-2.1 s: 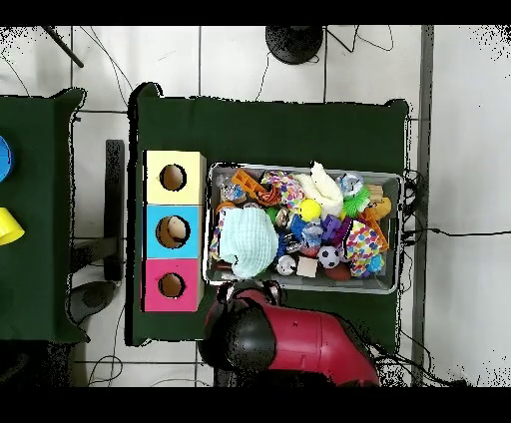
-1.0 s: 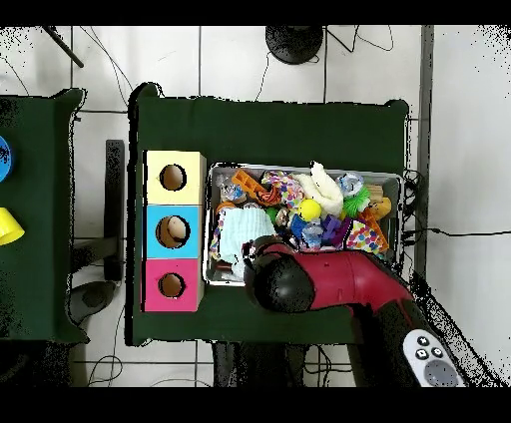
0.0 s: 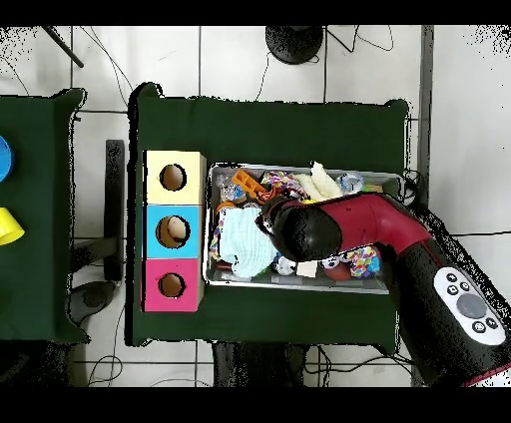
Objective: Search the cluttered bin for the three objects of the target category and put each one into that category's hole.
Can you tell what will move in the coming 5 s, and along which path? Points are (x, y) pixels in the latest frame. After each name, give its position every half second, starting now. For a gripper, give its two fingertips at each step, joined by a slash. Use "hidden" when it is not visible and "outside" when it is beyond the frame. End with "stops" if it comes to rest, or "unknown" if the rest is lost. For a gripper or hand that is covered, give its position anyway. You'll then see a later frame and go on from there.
gripper: (266, 209)/(276, 196) (285, 208)/(293, 193) (296, 192)/(304, 178) (299, 174)/(306, 159) (297, 173)/(305, 159) (298, 176)/(305, 161) (301, 180)/(309, 167) (303, 188)/(311, 174) (296, 189)/(303, 175) (285, 195)/(292, 181) (286, 197)/(293, 183)

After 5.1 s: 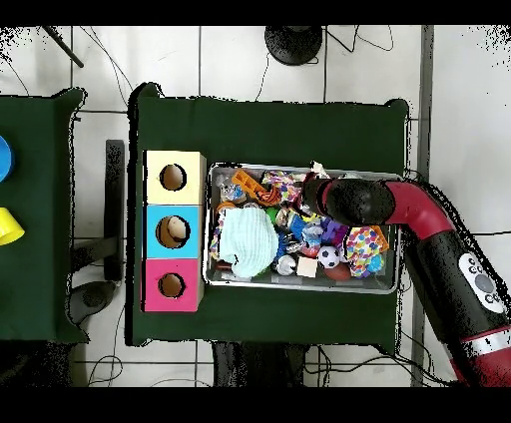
gripper: (287, 197)/(293, 183) (287, 198)/(293, 184) (287, 191)/(294, 177) (288, 183)/(296, 170) (288, 183)/(296, 169) (288, 184)/(295, 170) (284, 189)/(290, 175) stops

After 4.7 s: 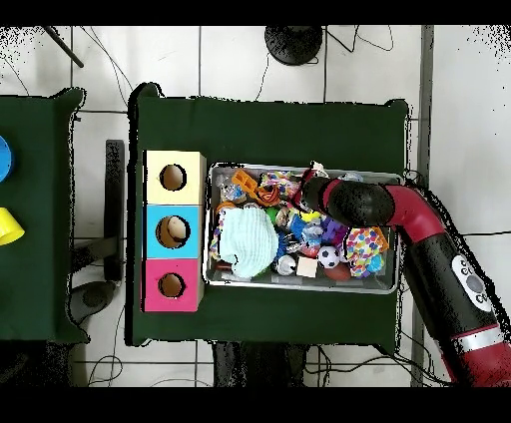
multicolored polka-dot cloth: (282, 188) (282, 188) (284, 188) (285, 188) (285, 188) (286, 188) (286, 188) (291, 190) (305, 193) (312, 202) (305, 218)
gripper: (283, 191)/(289, 177) (283, 191)/(289, 177) (286, 193)/(292, 179) (287, 193)/(293, 179) (287, 193)/(293, 179) (289, 188)/(290, 185) (290, 187)/(290, 187) (298, 185)/(298, 185) (320, 192)/(320, 192) (336, 205)/(336, 205) (332, 218)/(332, 218)

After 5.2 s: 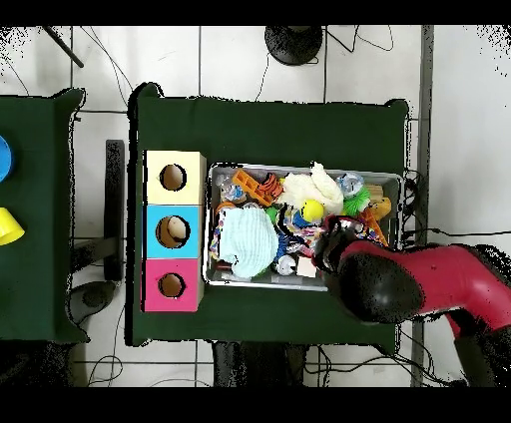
multicolored polka-dot cloth: (297, 226) (264, 231) (205, 226) (150, 201) (155, 169) (185, 148) (189, 148) (170, 154) (137, 165) (131, 178) (133, 172)
gripper: (325, 225)/(325, 225) (292, 236)/(292, 236) (233, 229)/(233, 229) (173, 207)/(173, 207) (176, 181)/(176, 181) (210, 158)/(210, 158) (216, 160)/(216, 160) (195, 159)/(195, 159) (164, 183)/(164, 183) (159, 201)/(159, 201) (158, 187)/(158, 187)

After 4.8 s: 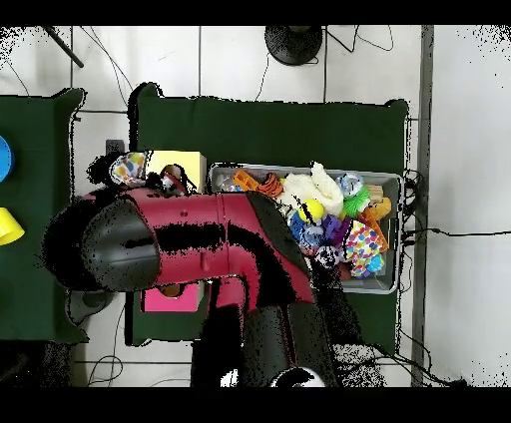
multicolored polka-dot cloth: (134, 172) (130, 173) (138, 179) (148, 175) (146, 173) (147, 170) (144, 160) (135, 142) (135, 139) (139, 140) (145, 148)
gripper: (161, 191)/(161, 191) (150, 187)/(150, 187) (160, 193)/(160, 193) (168, 192)/(168, 192) (160, 180)/(160, 180) (162, 181)/(162, 181) (166, 166)/(166, 166) (156, 148)/(156, 148) (157, 145)/(157, 145) (162, 145)/(162, 145) (166, 156)/(166, 156)

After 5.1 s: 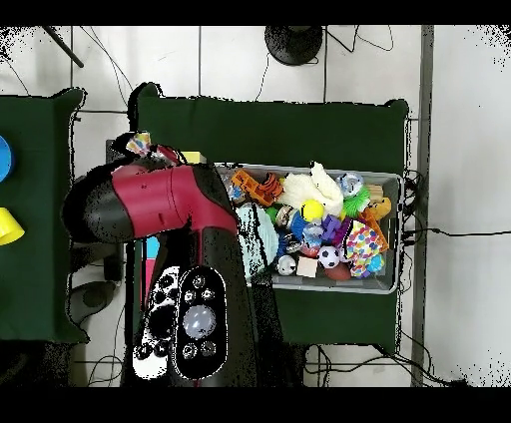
multicolored polka-dot cloth: (145, 149) (151, 155) (154, 157) (153, 157) (153, 157) (155, 157) (156, 157) (157, 157) (158, 157) (168, 157) (176, 155)
gripper: (168, 159)/(168, 159) (172, 167)/(172, 167) (173, 169)/(173, 169) (172, 164)/(172, 164) (172, 162)/(172, 162) (175, 161)/(175, 161) (177, 162)/(177, 162) (179, 158)/(179, 158) (182, 158)/(182, 158) (198, 163)/(198, 163) (197, 162)/(197, 162)

